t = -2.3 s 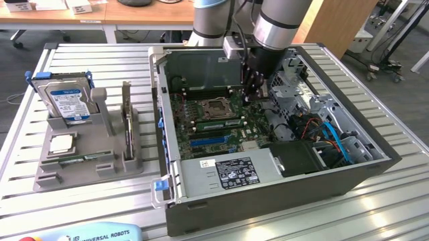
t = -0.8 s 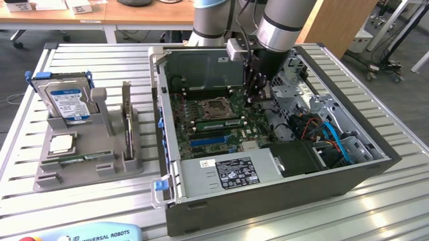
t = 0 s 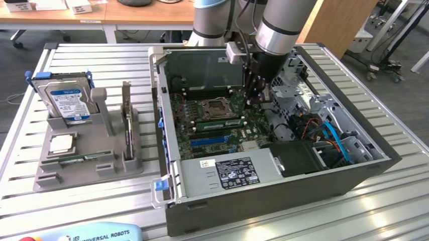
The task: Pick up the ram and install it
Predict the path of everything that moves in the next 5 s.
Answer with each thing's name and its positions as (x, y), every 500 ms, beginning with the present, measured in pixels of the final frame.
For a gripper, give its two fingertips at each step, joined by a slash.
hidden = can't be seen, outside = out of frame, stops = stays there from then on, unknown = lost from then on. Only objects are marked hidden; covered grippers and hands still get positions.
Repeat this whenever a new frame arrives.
gripper: (246, 107)/(246, 107) (246, 109)/(246, 109) (245, 110)/(245, 110) (245, 111)/(245, 111) (245, 112)/(245, 112) (245, 114)/(245, 114) (244, 115)/(244, 115) stops

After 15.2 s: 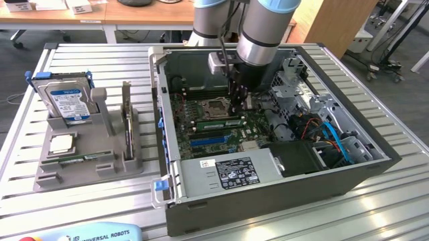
gripper: (232, 114)/(233, 114) (227, 115)/(227, 115) (221, 116)/(221, 116) (215, 116)/(215, 116) (210, 117)/(210, 117) (210, 117)/(210, 117) (210, 117)/(210, 117) stops

